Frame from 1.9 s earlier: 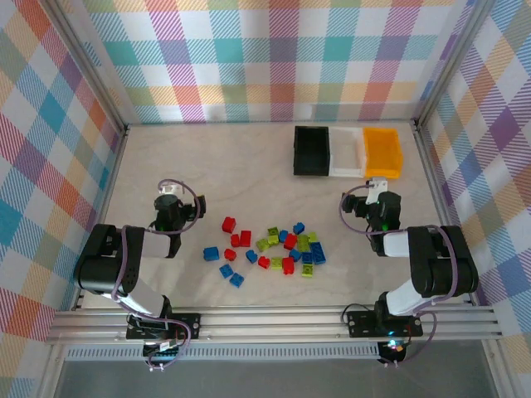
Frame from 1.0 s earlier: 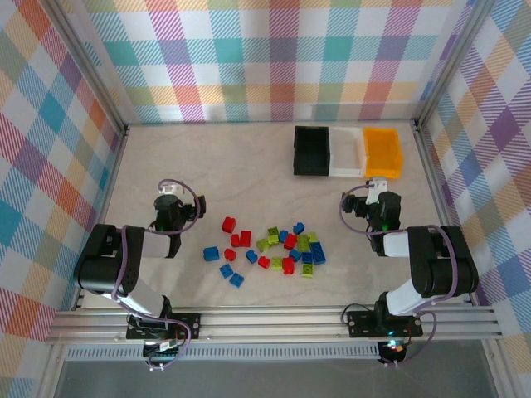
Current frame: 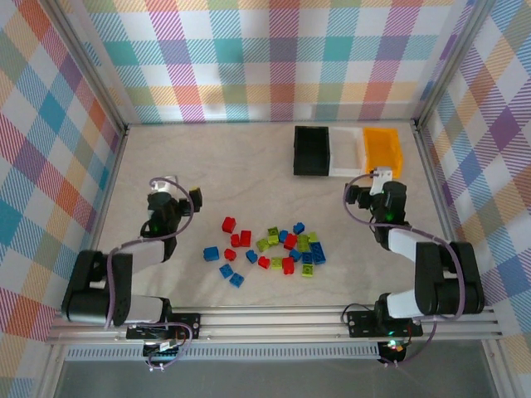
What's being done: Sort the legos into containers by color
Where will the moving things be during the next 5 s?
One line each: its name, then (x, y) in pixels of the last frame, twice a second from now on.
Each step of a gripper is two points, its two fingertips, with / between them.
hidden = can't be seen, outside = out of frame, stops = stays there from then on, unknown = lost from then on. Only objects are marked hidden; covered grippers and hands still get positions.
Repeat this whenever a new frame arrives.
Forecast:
black, white and orange three-bin container: (348, 152) (348, 152) (348, 152) (348, 152) (340, 153) (304, 162) (279, 169) (279, 169) (279, 169) (278, 169) (274, 171)
robot's left gripper: (164, 191)/(193, 188) (132, 201)/(149, 178) (150, 197)/(162, 174) (195, 190)/(211, 176) (199, 203)/(215, 188) (187, 206)/(204, 191) (187, 207)/(203, 191) (205, 200)/(221, 186) (207, 198)/(223, 183) stops
robot's right gripper: (351, 184)/(379, 183) (364, 163)/(391, 174) (358, 170)/(377, 187) (287, 153)/(312, 157) (271, 152)/(295, 154) (220, 172)/(244, 174) (238, 160)/(259, 161) (316, 151)/(334, 157) (320, 154)/(335, 158) (324, 164)/(333, 165) (323, 180)/(327, 180)

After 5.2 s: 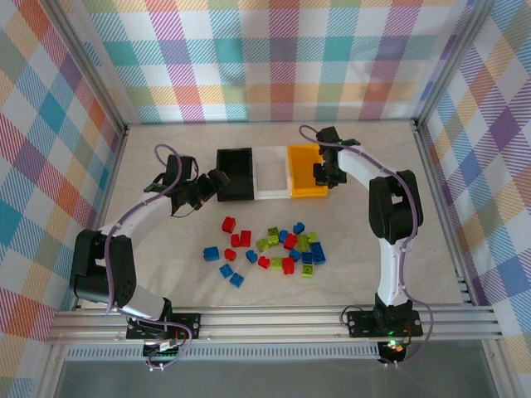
small green lego brick: (312, 237) (312, 237) (312, 237) (312, 237) (312, 237) (311, 233) (309, 210) (306, 187) hidden hidden hidden
robot's left gripper: (210, 196)/(226, 182) (209, 196)/(225, 182) (209, 196)/(225, 182) (205, 193)/(224, 177) (206, 209)/(224, 192) (204, 208)/(223, 191) (204, 210)/(223, 193) (194, 227)/(214, 210) (193, 241)/(215, 228) (200, 259)/(221, 252) (202, 257)/(214, 254)
robot's right gripper: (322, 183)/(326, 183) (323, 191)/(327, 191) (318, 191)/(325, 191) (310, 190)/(330, 192) (302, 236)/(318, 235) (307, 235)/(315, 235) (307, 208)/(313, 208) (302, 170)/(309, 170) (299, 171)/(314, 173) (300, 178)/(316, 180) (301, 178)/(316, 180)

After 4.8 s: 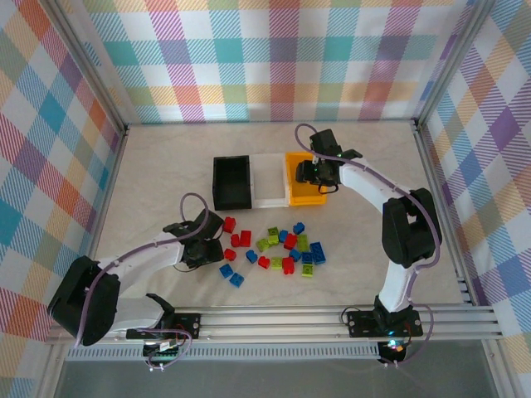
small blue lego brick: (299, 228) (299, 228) (299, 228) (299, 228) hidden hidden hidden hidden hidden (226, 182) hidden
robot's left gripper: (201, 259)/(216, 255) (204, 249)/(216, 246) (220, 185)/(230, 181) (219, 177)/(240, 170) (221, 198)/(247, 186) (210, 222)/(235, 209) (204, 224)/(228, 210) (199, 234)/(222, 220) (202, 239)/(223, 229) (213, 227)/(232, 221) (219, 225)/(236, 222)
robot's right gripper: (300, 176)/(316, 178) (302, 178)/(317, 180) (305, 190)/(320, 192) (306, 200)/(322, 202) (292, 224)/(310, 224) (294, 226)/(307, 226) (293, 220)/(302, 220) (239, 176)/(246, 175) (226, 172)/(239, 170) (250, 179)/(266, 178) (274, 192)/(291, 193)

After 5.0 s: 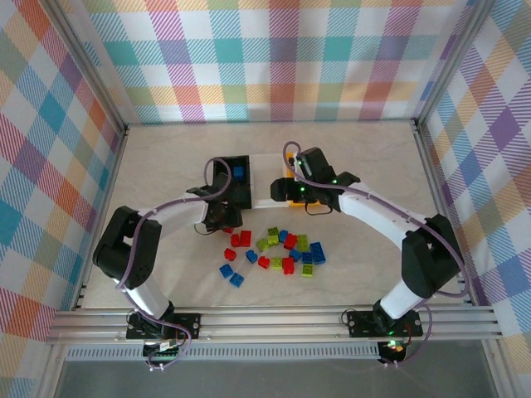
square red lego brick: (228, 225) (226, 227) (256, 183) (273, 185) stops
square red lego brick: (290, 241) (290, 241) (290, 241) (290, 241) hidden (290, 241) (293, 245) (294, 246) (294, 246) (293, 238) (272, 182)
small blue lego brick: (283, 236) (283, 236) (283, 236) (283, 236) hidden hidden (274, 227) stops
square green lego brick: (273, 232) (273, 232) (273, 232) (273, 232) (273, 232) (272, 231) (263, 225) (259, 223) stops
robot's left gripper: (219, 225)/(236, 222) (222, 225)/(231, 224) (252, 181)/(261, 180) (259, 174)/(280, 173) (247, 185)/(276, 180) (221, 215)/(248, 207) (215, 218)/(243, 209) (213, 217)/(240, 207) (212, 216)/(239, 206) (211, 217)/(237, 206) (209, 228)/(234, 217)
robot's right gripper: (274, 192)/(291, 193) (276, 190)/(294, 191) (287, 202)/(306, 203) (295, 212)/(315, 213) (288, 240)/(305, 237) (279, 242)/(295, 238) (282, 239)/(294, 235) (281, 236)/(296, 231) (286, 243)/(298, 239) (287, 234)/(295, 231) (267, 176)/(275, 175)

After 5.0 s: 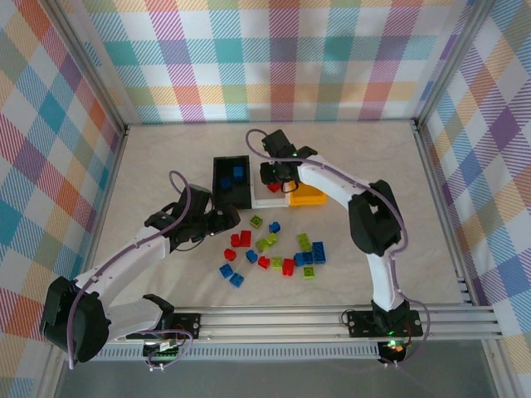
square red lego brick: (272, 182) (265, 173) (267, 170) (267, 170) (267, 170) hidden hidden (267, 170) (267, 170) hidden hidden
small red lego brick: (235, 240) (235, 240) hidden hidden hidden (269, 192) hidden (261, 182) (261, 182) hidden (261, 182)
small blue lego brick: (274, 227) (274, 227) (274, 227) (274, 227) (274, 227) (274, 227) hidden hidden hidden hidden (233, 192)
robot's left gripper: (209, 228)/(234, 217) (220, 238)/(239, 233) (227, 244)/(238, 242) (230, 233)/(236, 233) (264, 181)/(269, 180) (264, 179)/(281, 177) (243, 186)/(269, 179) (206, 223)/(231, 211) (201, 227)/(226, 214) (193, 230)/(217, 217) (200, 239)/(223, 227)
robot's right gripper: (267, 176)/(275, 175) (264, 174)/(280, 172) (274, 184)/(291, 183) (280, 191)/(297, 190) (289, 196)/(306, 195) (292, 205)/(311, 204) (271, 228)/(290, 224) (266, 227)/(282, 224) (270, 227)/(278, 225) (238, 187)/(247, 185) (224, 182)/(240, 180)

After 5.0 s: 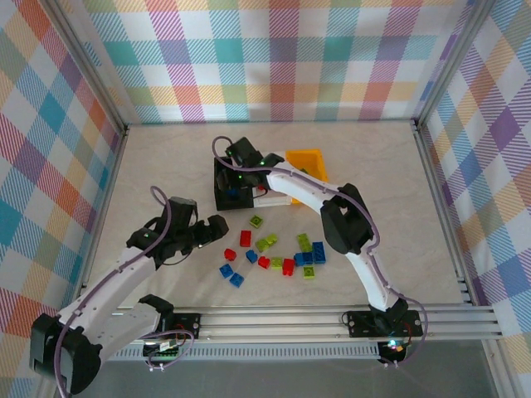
small blue lego brick: (233, 192) (241, 181) stops
small red lego brick: (230, 255) (230, 255) (230, 255) hidden hidden (269, 190) (269, 191) stops
long blue lego brick: (319, 253) (319, 253) (319, 253) (319, 253) (319, 253) (319, 253) (319, 253) (319, 253) (324, 253) (285, 216) (244, 180)
robot's left gripper: (199, 239)/(223, 227) (217, 251)/(238, 245) (222, 255)/(239, 254) (225, 251)/(236, 251) (261, 191)/(270, 190) (264, 175)/(280, 173) (252, 181)/(280, 176) (232, 222)/(258, 215) (225, 226)/(250, 218) (214, 228)/(240, 218) (202, 241)/(228, 231)
robot's right gripper: (224, 182)/(239, 180) (245, 190)/(262, 186) (260, 201)/(278, 199) (265, 197)/(283, 195) (283, 202)/(301, 202) (291, 210)/(310, 210) (307, 236)/(324, 237) (312, 248)/(327, 249) (316, 250)/(329, 251) (295, 218)/(304, 218) (231, 172)/(239, 171)

